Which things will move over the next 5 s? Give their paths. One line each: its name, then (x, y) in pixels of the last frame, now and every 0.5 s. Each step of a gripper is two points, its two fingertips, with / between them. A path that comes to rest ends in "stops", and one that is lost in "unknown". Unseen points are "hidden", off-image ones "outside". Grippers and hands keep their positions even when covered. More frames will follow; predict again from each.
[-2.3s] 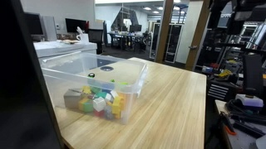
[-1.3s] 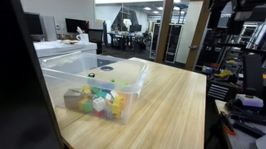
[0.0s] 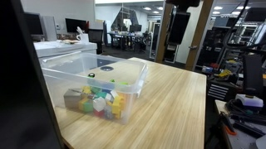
black robot gripper: (171, 49)/(175, 43) (145, 54)/(155, 46) (120, 59)/(134, 51) (114, 73)/(128, 64) (109, 83)/(123, 74) (101, 88)/(116, 79) (94, 92)/(109, 83) (92, 93)/(102, 86) (102, 87)/(105, 83) (111, 80)/(115, 76) (109, 83)/(115, 76)

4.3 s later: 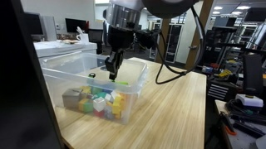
green and blue toy block: (96, 90) (96, 90) (96, 90) (96, 90) (96, 90) (97, 91) (102, 84) (121, 61) (142, 45) (152, 61) (157, 77)
black robot gripper: (112, 79)/(114, 76) (110, 82)/(115, 76) (107, 86)/(116, 76) (93, 92)/(104, 83) (88, 94)/(99, 85) (93, 93)/(99, 88) (98, 87)/(104, 82) (117, 64)/(123, 59) (138, 47)/(143, 43) (150, 57)/(152, 51) (148, 61)/(149, 54)

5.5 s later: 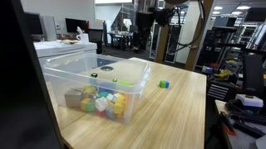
large brown block: (74, 98) (74, 98) (74, 98) (74, 98) (71, 97) (68, 97) stops
black robot gripper: (137, 53)/(143, 48) (122, 67)/(132, 59) (106, 81)/(120, 70) (104, 93)/(118, 82) (104, 97)/(116, 87) (103, 99)/(113, 90) (111, 87)/(115, 83) (120, 71)/(122, 68) (119, 82)/(126, 75) (115, 91)/(125, 81) (111, 96)/(122, 85)

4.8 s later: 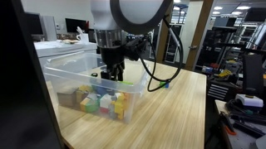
clear plastic bin: (97, 84) (98, 84) (100, 83) (101, 83) stops
large brown block: (66, 96) (67, 96) (70, 97) (72, 97) (72, 97) stops
yellow and green toy block: (89, 105) (89, 105) (93, 105) (94, 105) (95, 104) (95, 104) (96, 104) (97, 104) (97, 103) (94, 103) (94, 103)
yellow toy block stack: (120, 107) (121, 108) (126, 107) (128, 106) (129, 106) (129, 106) (130, 106) (131, 106) (131, 105) (129, 105) (129, 105)
gray toy block: (112, 111) (113, 111) (117, 109) (118, 108) (118, 108) (118, 108) (119, 107) (120, 106) (119, 106) (117, 106) (116, 106)
large blue toy block: (104, 89) (104, 89) (106, 88) (107, 88) (108, 88) (108, 88) (109, 87) (110, 87) (109, 87) stops
black robot gripper: (109, 94)/(120, 83) (113, 101)/(124, 89) (117, 101)/(127, 91) (120, 101)/(128, 92) (122, 100)/(128, 93) (124, 99)/(128, 94) (123, 99)/(129, 92) (122, 99)/(130, 90) (118, 97)/(128, 89) (113, 98)/(124, 89) (113, 101)/(121, 94)

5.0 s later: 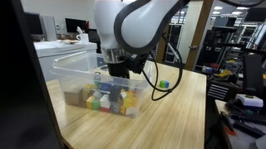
black robot gripper: (113, 101)/(121, 94) (116, 96)/(123, 88) (118, 90)/(125, 82) (121, 85)/(127, 76) (122, 77)/(129, 69) (124, 69)/(130, 62) (128, 69)/(134, 62) (132, 84)/(140, 74) (126, 87)/(134, 77) (122, 90)/(131, 80) (124, 91)/(129, 82)

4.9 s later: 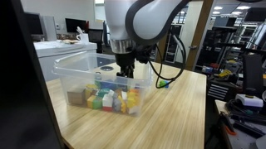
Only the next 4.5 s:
black robot gripper: (124, 91)/(130, 82) (122, 89)/(128, 82) (122, 86)/(126, 81) (125, 86)/(128, 82) (125, 88)/(130, 83) (122, 89)/(129, 83) stops

